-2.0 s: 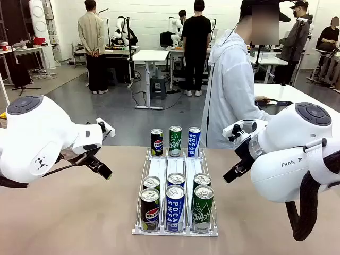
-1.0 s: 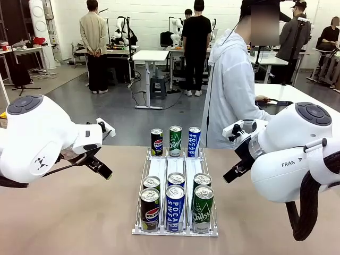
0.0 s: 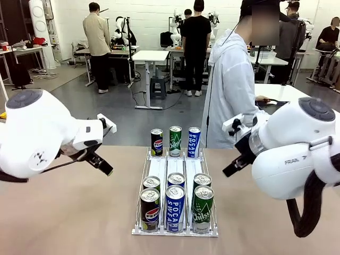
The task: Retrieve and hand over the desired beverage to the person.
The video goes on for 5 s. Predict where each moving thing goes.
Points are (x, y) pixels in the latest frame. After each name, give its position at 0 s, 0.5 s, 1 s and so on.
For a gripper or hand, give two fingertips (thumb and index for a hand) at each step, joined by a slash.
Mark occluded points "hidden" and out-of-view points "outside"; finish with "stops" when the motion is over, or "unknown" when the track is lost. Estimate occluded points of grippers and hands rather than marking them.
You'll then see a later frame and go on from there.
black serving tray: (288, 113) (289, 113) (287, 111) (280, 109) (275, 107) (268, 106) (256, 107) (215, 108) (194, 106) (179, 103) (174, 104)
hand on the left: outside (304, 123)/(300, 126) (303, 122)/(299, 125) (293, 118)/(288, 122) (280, 116)/(275, 118) (261, 115)/(255, 117) (227, 110)/(224, 113) (182, 106)/(179, 109) (161, 101)/(159, 104) (145, 96)/(144, 99) (137, 95)/(136, 99)
hand on the right: (270, 99)/(267, 102) (268, 98)/(265, 101) (266, 96)/(264, 99) (266, 95)/(262, 98) (270, 94)/(266, 97) (274, 94)/(270, 97) (275, 98)/(272, 102) (245, 105)/(246, 110) (230, 104)/(231, 109) (218, 100)/(218, 107) (216, 99)/(216, 106)
robot's left gripper: (110, 173)/(93, 161) (106, 116)/(87, 101) (105, 110)/(86, 95) (87, 91)/(79, 91) (28, 85)/(24, 95) (25, 83)/(19, 93) stops
robot's right gripper: (244, 162)/(226, 173) (273, 104)/(247, 122) (280, 94)/(252, 115) (287, 113)/(274, 119) (336, 114)/(335, 102) outside stops

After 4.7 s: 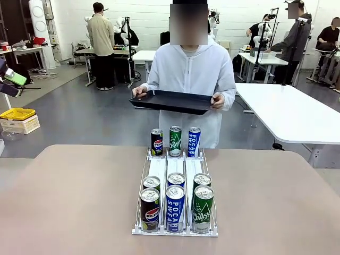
black serving tray: (173, 102) (176, 105) (178, 107) (178, 108) (178, 109) (177, 109) (177, 109) (177, 109) (177, 109) stops
green Chilsung Cider can: (175, 141) (175, 141) (175, 141) (175, 141) (175, 141) (175, 141) (175, 141) (175, 141) (175, 141) (175, 141) (176, 131)
hand on the left: (139, 94)/(138, 97) (136, 96)/(135, 101) (134, 99)/(133, 104) (134, 100)/(133, 105) (135, 102)/(133, 107) (136, 103)/(134, 108) (138, 103)/(136, 108) (140, 104)/(138, 109) stops
hand on the right: (214, 99)/(214, 106) (217, 99)/(217, 106) (220, 100)/(220, 107) (219, 101)/(220, 108) (219, 102)/(220, 108) (215, 105)/(217, 112) (204, 112)/(212, 120) (193, 119)/(207, 127) (189, 125)/(203, 133) (180, 127)/(188, 136) (175, 115)/(181, 124)

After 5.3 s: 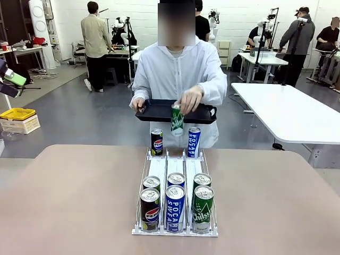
green Chilsung Cider can: (177, 120) (178, 93) (178, 92) (176, 112) (175, 136) (175, 140) stops
hand on the right: (176, 104)/(182, 112) (179, 75)/(184, 83) (180, 74)/(184, 82) (177, 94)/(182, 103) (173, 119)/(182, 128) (177, 116)/(189, 124) (204, 112)/(208, 119) (212, 110)/(213, 117) (213, 109)/(213, 116) (215, 106)/(216, 114) (215, 105)/(216, 113)
robot's right gripper: outside outside outside outside outside outside outside outside/(334, 107) (283, 165)/(259, 161) (264, 177)/(238, 175) (266, 175)/(240, 173)

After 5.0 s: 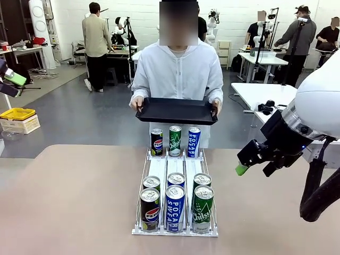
green Chilsung Cider can: (202, 209) (202, 209) (202, 209) (202, 209) (202, 209) (202, 209) (203, 209) (203, 209) (205, 197) (207, 176) (210, 155)
green Chilsung Cider can: (201, 196) (201, 196) (201, 196) (201, 196) (201, 196) (201, 196) (201, 196) (201, 196) (201, 198) (202, 203) (202, 208)
robot's right gripper: (266, 175)/(240, 173) (251, 185)/(223, 183) (243, 194)/(213, 193) (234, 200)/(203, 201) (225, 196)/(195, 198) (223, 198)/(192, 201) (221, 199)/(191, 202) (215, 202)/(196, 203) (214, 200)/(197, 203) (214, 199)/(197, 202) (224, 162)/(202, 165)

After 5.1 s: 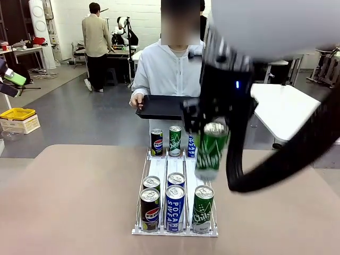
black serving tray: (177, 108) (177, 111) (176, 115) (175, 121) (174, 127) stops
green Chilsung Cider can: (211, 150) (203, 130) (195, 109) (192, 100) (192, 100) (192, 100) (192, 100) (192, 100) (193, 100) (190, 99) (182, 99)
hand on the left: (140, 103)/(139, 107) (136, 103)/(134, 110) (132, 104)/(129, 114) (129, 108)/(125, 120) (125, 114)/(121, 127) (126, 115)/(122, 128) (127, 116)/(123, 129) (122, 117)/(123, 128) stops
hand on the right: outside outside (223, 105)/(224, 119) (223, 108)/(225, 123) (223, 113)/(226, 129) (224, 114)/(227, 130) stops
robot's right gripper: (224, 147)/(200, 149) (213, 95)/(192, 96) (203, 95)/(183, 95) (204, 93)/(184, 94) (205, 94)/(184, 94) (205, 94)/(184, 94) (205, 94)/(184, 94) (205, 94)/(184, 94) (204, 94)/(184, 94) (200, 86)/(182, 88) (191, 94)/(175, 95)

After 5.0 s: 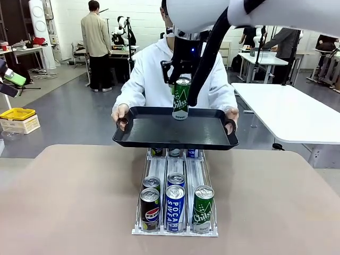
black serving tray: (175, 128) (175, 129) (175, 131) (176, 130) (176, 126) (178, 114) (179, 102) (179, 104) (178, 107) stops
green Chilsung Cider can: (182, 99) (181, 115) (181, 119) (181, 118) (182, 115) (182, 103) (182, 92) (181, 95) (181, 98) stops
hand on the left: (121, 117)/(123, 127) (122, 117)/(123, 128) (122, 118)/(124, 130) (123, 117)/(124, 129) (124, 114)/(125, 126) (127, 104)/(129, 114) (131, 93)/(133, 103) (133, 96)/(134, 106) (134, 99)/(134, 108) (135, 101)/(134, 111) (147, 96)/(139, 107)
hand on the right: (226, 114)/(229, 131) (226, 115)/(229, 132) (226, 117)/(228, 135) (226, 116)/(228, 133) (226, 113)/(228, 130) (225, 104)/(226, 117) (224, 95)/(224, 104) (221, 98)/(221, 107) (217, 101)/(218, 109) (214, 105)/(215, 112) (214, 104)/(215, 112)
robot's right gripper: (191, 94)/(175, 95) (189, 110)/(174, 110) (192, 112)/(172, 112) (194, 109)/(169, 110) (194, 109)/(169, 109) (203, 102)/(176, 103) (234, 116)/(204, 116) (244, 126)/(213, 126) (242, 125)/(212, 125) (274, 105)/(251, 101) (329, 96)/(337, 80)

